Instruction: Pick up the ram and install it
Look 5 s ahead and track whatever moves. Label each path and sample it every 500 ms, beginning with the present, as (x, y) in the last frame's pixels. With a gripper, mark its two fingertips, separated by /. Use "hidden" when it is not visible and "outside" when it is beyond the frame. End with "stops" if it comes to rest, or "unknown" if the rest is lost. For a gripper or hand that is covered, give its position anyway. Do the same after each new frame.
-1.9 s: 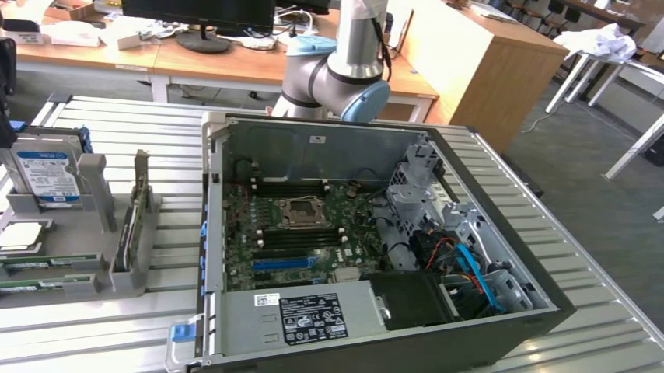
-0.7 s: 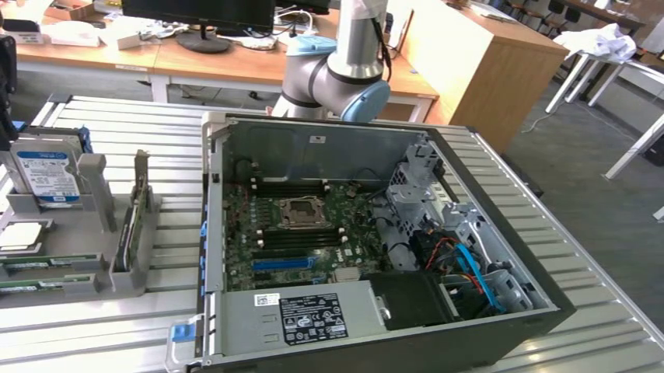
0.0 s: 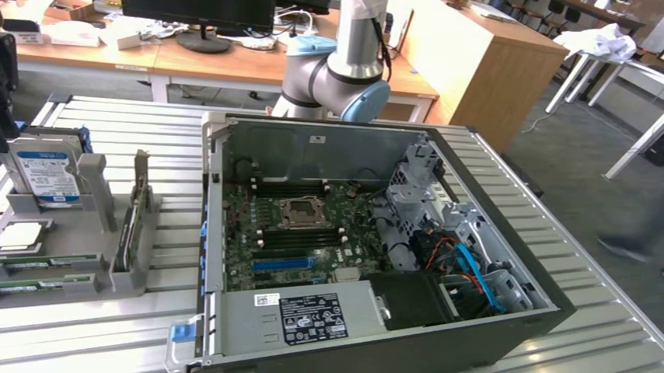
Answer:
gripper: (9, 139)/(0, 151) (11, 141)/(2, 154) (13, 146)/(5, 158) (15, 150)/(7, 162) (17, 154)/(9, 167) (19, 158)/(10, 170) (21, 162)/(12, 174) (22, 166)/(14, 178) (24, 169)/(16, 182) (26, 173)/(18, 185) (27, 177)/(20, 189)

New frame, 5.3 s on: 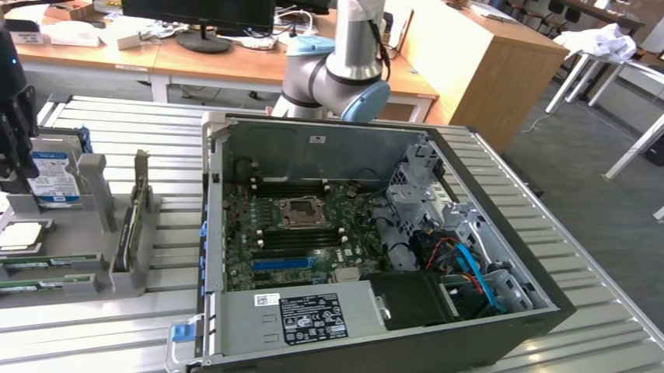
gripper: (29, 179)/(21, 192) (30, 182)/(23, 195) (30, 182)/(23, 195) (28, 185)/(21, 198) (24, 188)/(16, 201) (19, 191)/(11, 205) (16, 194)/(7, 208) (15, 195)/(7, 208) (16, 196)/(7, 209) (18, 199)/(10, 212) (20, 201)/(12, 215)

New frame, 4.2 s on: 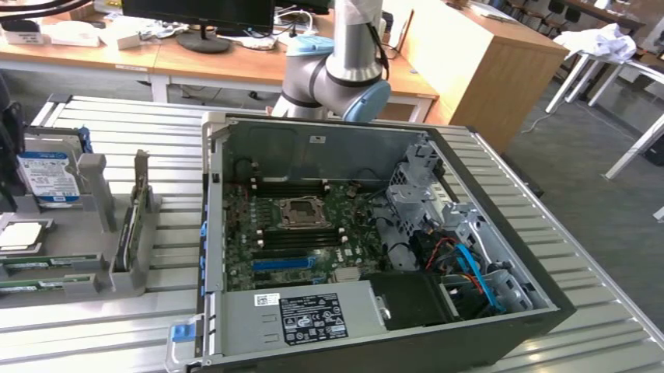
gripper: (17, 197)/(8, 211) (19, 200)/(11, 213) (21, 202)/(13, 216) (23, 205)/(15, 219) (24, 208)/(17, 222) (26, 211)/(19, 225) (28, 213)/(20, 227) (29, 216)/(21, 229) (30, 219)/(23, 232) stops

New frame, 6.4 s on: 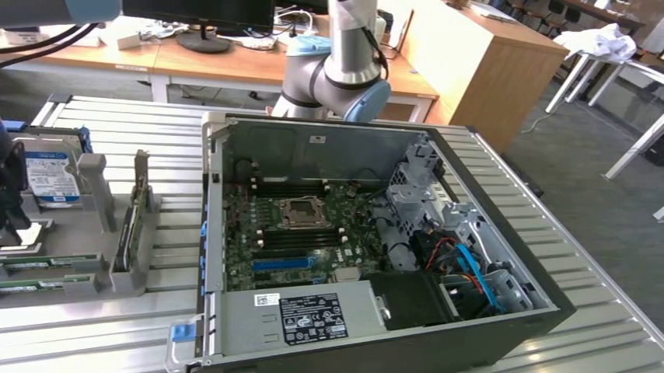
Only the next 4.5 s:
gripper: (20, 231)/(12, 245) (15, 234)/(7, 248) (15, 234)/(7, 249) (12, 240)/(3, 255) (11, 241)/(3, 256) (13, 243)/(5, 259) (15, 247)/(7, 262) (17, 251)/(9, 266) (19, 254)/(11, 269) (20, 257)/(13, 272)

